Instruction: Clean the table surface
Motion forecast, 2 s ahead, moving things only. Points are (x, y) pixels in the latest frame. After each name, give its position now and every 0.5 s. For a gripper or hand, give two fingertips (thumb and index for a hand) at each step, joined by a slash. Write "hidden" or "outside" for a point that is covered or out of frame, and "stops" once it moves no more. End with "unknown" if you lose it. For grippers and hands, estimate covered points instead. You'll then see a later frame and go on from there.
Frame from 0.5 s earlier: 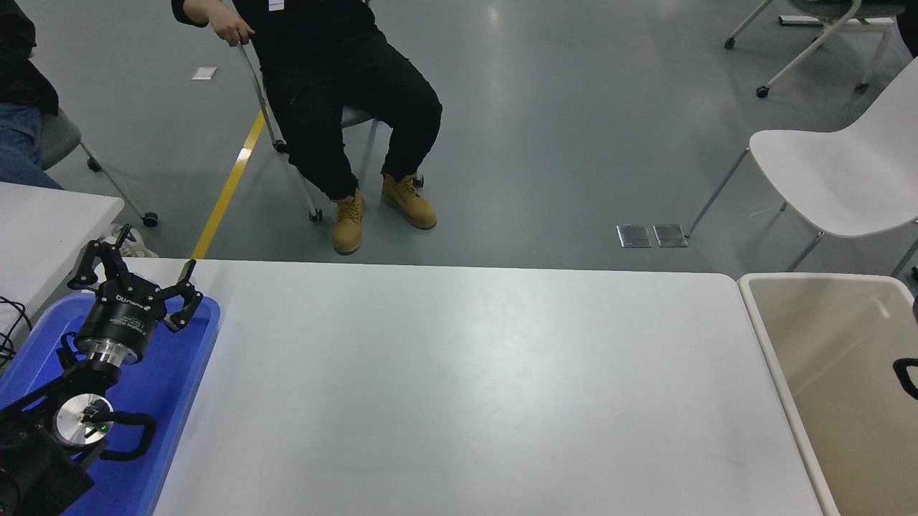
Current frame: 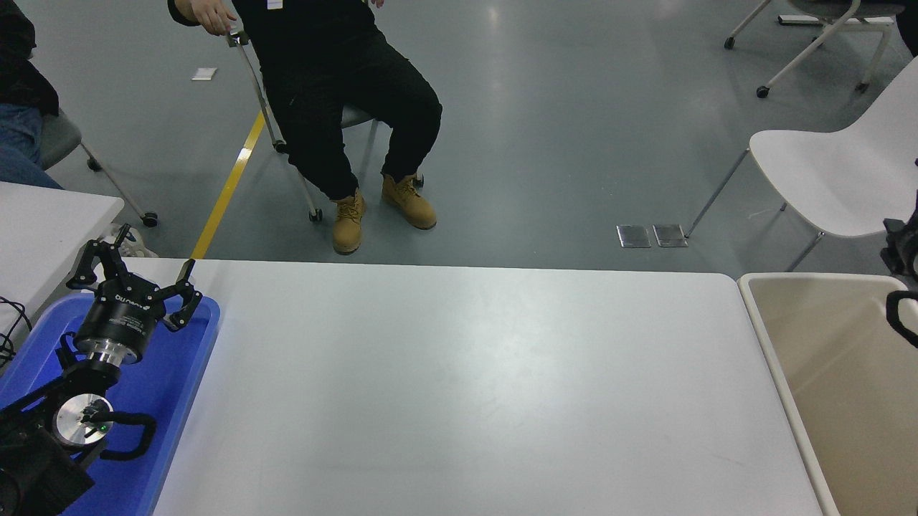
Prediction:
right gripper: (886, 221)/(917, 162) (802, 200)/(840, 144) (732, 225)/(768, 176) (708, 241)/(743, 194) (709, 244)/(744, 198)
human hand on the left: (235, 19)/(228, 33) (264, 31)/(263, 45) (265, 37)/(266, 51) (264, 49)/(266, 62) (265, 62)/(267, 73)
human hand on the right: outside outside (368, 12)/(379, 20) (375, 26)/(385, 36) (382, 36)/(393, 46)

